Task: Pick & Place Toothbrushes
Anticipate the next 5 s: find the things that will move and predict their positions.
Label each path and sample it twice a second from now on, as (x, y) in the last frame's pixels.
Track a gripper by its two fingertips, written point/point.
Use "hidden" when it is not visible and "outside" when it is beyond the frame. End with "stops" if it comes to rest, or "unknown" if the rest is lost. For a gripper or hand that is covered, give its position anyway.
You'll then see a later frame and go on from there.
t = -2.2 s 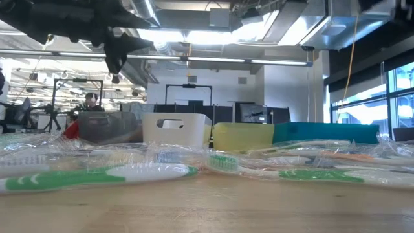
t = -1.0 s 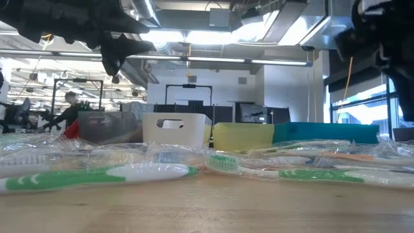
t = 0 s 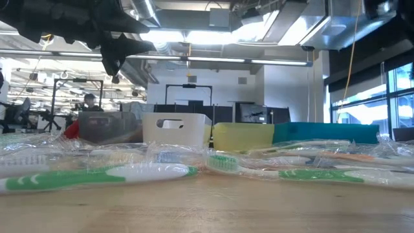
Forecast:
wrapped grey and white toothbrush: (409, 148) (409, 148) (409, 148) (409, 148) (409, 148) (409, 148) (409, 148) (409, 148) (410, 149) (410, 147) (400, 84)
robot's left gripper: (152, 47)/(149, 32) (152, 47)/(149, 32) (152, 49)/(149, 34) (152, 49)/(149, 34) (151, 51)/(149, 36) (151, 51)/(149, 36) (151, 51)/(149, 36) (151, 51)/(149, 36) (151, 51)/(149, 36) (151, 51)/(149, 36) (155, 54)/(153, 42)
robot's right gripper: outside outside (394, 92)/(390, 104) (399, 114)/(400, 121) (406, 140)/(410, 143) (399, 147)/(405, 149) (399, 147)/(404, 149) (406, 159)/(409, 159) (412, 160)/(412, 160) (410, 153)/(410, 153) (372, 83)/(372, 83)

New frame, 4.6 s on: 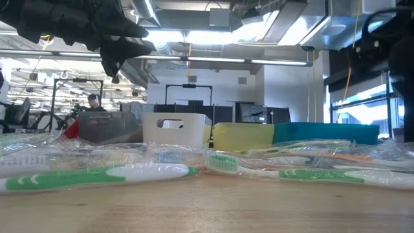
wrapped grey and white toothbrush: (410, 146) (397, 68) (376, 53) (343, 38) (293, 21) (243, 5) (242, 3) (241, 2) (239, 1) (237, 2) (234, 4)
robot's left gripper: (151, 51)/(149, 36) (156, 55)/(154, 43) (158, 50)/(157, 40) (159, 47)/(157, 39) (162, 18)/(160, 9) (183, 8)/outside outside outside outside outside outside
robot's right gripper: (409, 143)/(409, 143) (363, 70)/(363, 70) (330, 48)/(330, 48) (297, 47)/(297, 47) (236, 11)/(236, 11) outside outside outside outside outside outside

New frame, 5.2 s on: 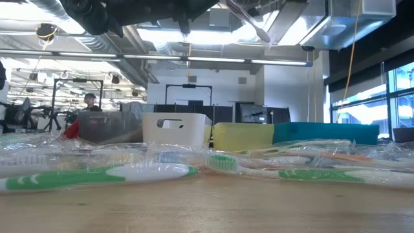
wrapped grey and white toothbrush: (233, 6) (211, 25) (188, 57) (177, 83) (175, 99) (175, 116) (177, 120) hidden hidden hidden hidden
robot's left gripper: outside (215, 14)/(216, 12) (185, 52)/(185, 51) (180, 71)/(181, 70) (181, 95)/(182, 95) (180, 115)/(181, 115) (182, 117)/(184, 116) (187, 116)/(193, 112) (206, 82)/(211, 76) (193, 55)/(196, 48) (170, 28)/(172, 21)
robot's right gripper: outside outside (283, 15)/(279, 20) (285, 41)/(283, 43) (285, 44)/(284, 45) (283, 42)/(282, 44) (282, 42)/(282, 43) (284, 41)/(281, 44) (308, 42)/(300, 51) (295, 76)/(287, 80) (276, 111)/(270, 112)

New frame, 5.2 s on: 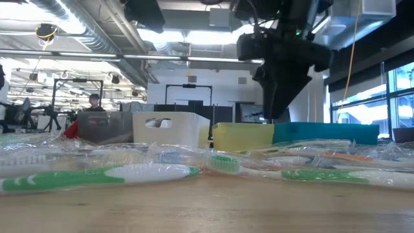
wrapped green and white toothbrush: (296, 147) (296, 147) (296, 147) (296, 147) (295, 146) (296, 135) (301, 109) (312, 81) (346, 49) (362, 34) (364, 61)
robot's left gripper: (161, 33)/(163, 26) (165, 32)/(165, 23) (169, 29)/(170, 19) (170, 22)/(170, 11) (168, 18)/(167, 7) (168, 18)/(167, 7) (168, 18)/(167, 7) (167, 20)/(166, 10) stops
robot's right gripper: (272, 118)/(265, 118) (266, 136)/(264, 134) (259, 143)/(258, 141) (258, 156)/(256, 152) (259, 161)/(258, 159) (258, 160)/(258, 160) (247, 130)/(246, 130) (289, 104)/(289, 103) (310, 71)/(309, 70) (335, 45)/(336, 45) (311, 57)/(312, 58)

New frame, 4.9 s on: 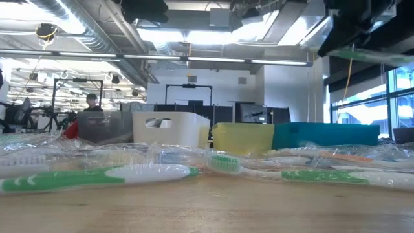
wrapped green and white toothbrush: (367, 56) (351, 78) (335, 100) (320, 119) hidden hidden hidden hidden hidden hidden hidden
robot's right gripper: (318, 56)/(318, 56) (299, 77)/(300, 77) (295, 96)/(296, 97) (289, 115)/(290, 115) (287, 130)/(289, 131) (277, 124)/(283, 126) (296, 41)/(281, 63) outside outside outside outside

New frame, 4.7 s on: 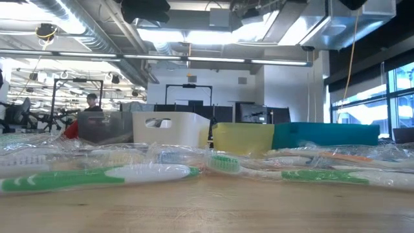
wrapped blue toothbrush: (405, 153) (405, 153) (405, 153) (405, 153) (405, 153) (405, 153) (405, 153) (405, 153) (406, 154) (401, 133) (370, 56)
robot's left gripper: (168, 20)/(169, 10) (168, 21)/(169, 12) (168, 21)/(169, 12) (169, 25)/(170, 16) (172, 32)/(173, 24) (172, 31)/(172, 22) (174, 29)/(174, 19) (174, 29)/(174, 19) (174, 29)/(175, 19) (173, 28)/(173, 17) (193, 13)/(191, 3)
robot's right gripper: outside outside outside/(412, 27) outside outside/(409, 76) outside outside outside outside outside/(413, 148) (342, 56)/(337, 56)

